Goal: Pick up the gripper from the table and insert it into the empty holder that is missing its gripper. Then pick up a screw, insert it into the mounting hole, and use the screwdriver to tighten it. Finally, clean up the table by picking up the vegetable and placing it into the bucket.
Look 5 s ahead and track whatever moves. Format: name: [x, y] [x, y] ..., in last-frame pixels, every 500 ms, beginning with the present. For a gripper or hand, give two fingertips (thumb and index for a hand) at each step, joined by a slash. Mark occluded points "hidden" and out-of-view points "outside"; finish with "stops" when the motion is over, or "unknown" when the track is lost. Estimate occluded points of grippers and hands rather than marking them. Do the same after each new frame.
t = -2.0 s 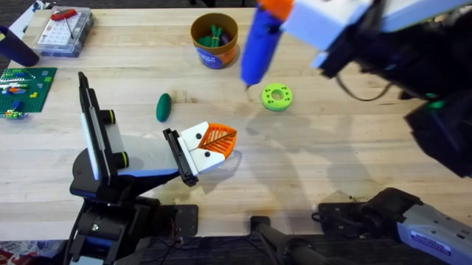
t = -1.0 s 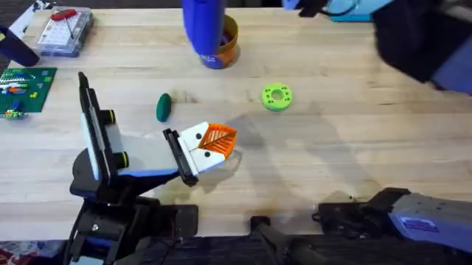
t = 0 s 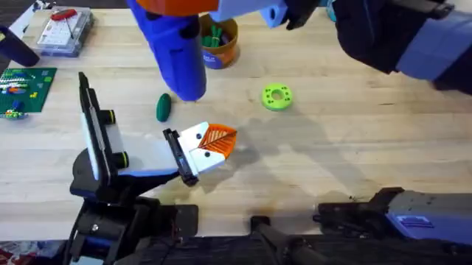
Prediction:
blue electric screwdriver: [168, 19] [175, 44] [175, 61] [178, 67] [172, 74] [171, 76] [173, 76] stops
right gripper: [139, 0]/[134, 0] [158, 29]/[143, 6] [164, 67]/[140, 33] [169, 82]/[150, 49] [164, 90]/[152, 55] [163, 92]/[153, 57] [165, 91]/[154, 57] stops

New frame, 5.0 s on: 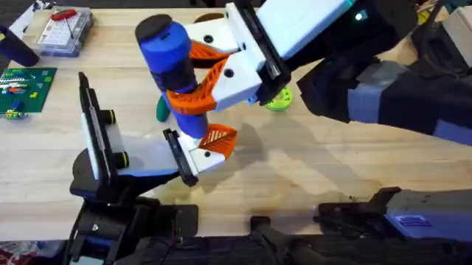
blue electric screwdriver: [176, 77] [176, 77] [176, 77] [175, 55] [175, 33] [174, 11] [225, 25] [276, 39] [309, 50] [317, 57] [324, 64]
left gripper: [236, 130]/[237, 132] [236, 130]/[237, 132] [236, 130]/[237, 132] [236, 130]/[237, 132] [236, 130]/[237, 132] [236, 130]/[237, 132] [236, 130]/[237, 132] [236, 130]/[237, 132] [234, 128]/[238, 135] [230, 122]/[242, 143] [227, 116]/[246, 150]
right gripper: [167, 91]/[156, 58] [167, 91]/[156, 59] [166, 91]/[156, 59] [160, 61]/[153, 39] [154, 30]/[150, 20] [147, 0]/[147, 0] [201, 19]/[206, 16] [254, 39]/[265, 32] [288, 54]/[304, 43] [293, 63]/[311, 49] [299, 72]/[319, 54]

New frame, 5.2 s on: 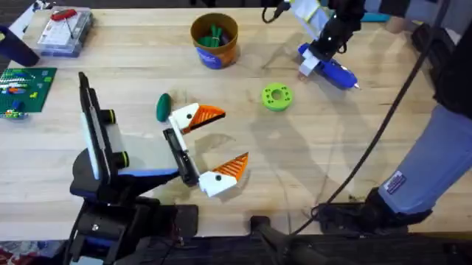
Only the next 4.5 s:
left gripper: [225, 113]/[248, 153] [184, 71]/[223, 96] [159, 52]/[201, 69] [160, 69]/[185, 86] [160, 87]/[169, 104] [162, 93]/[167, 109] [164, 99]/[166, 111] [166, 103]/[166, 108] [168, 102]/[169, 105] [170, 96]/[172, 97]
right gripper: [301, 76]/[322, 56] outside outside outside [324, 78]/[361, 66] [324, 78]/[361, 66] [325, 78]/[366, 66] [328, 79]/[377, 67] [333, 81]/[381, 72] [338, 82]/[384, 76]
hand on the right: outside outside outside outside outside outside outside outside [326, 132]/[338, 117] [322, 90]/[340, 79]

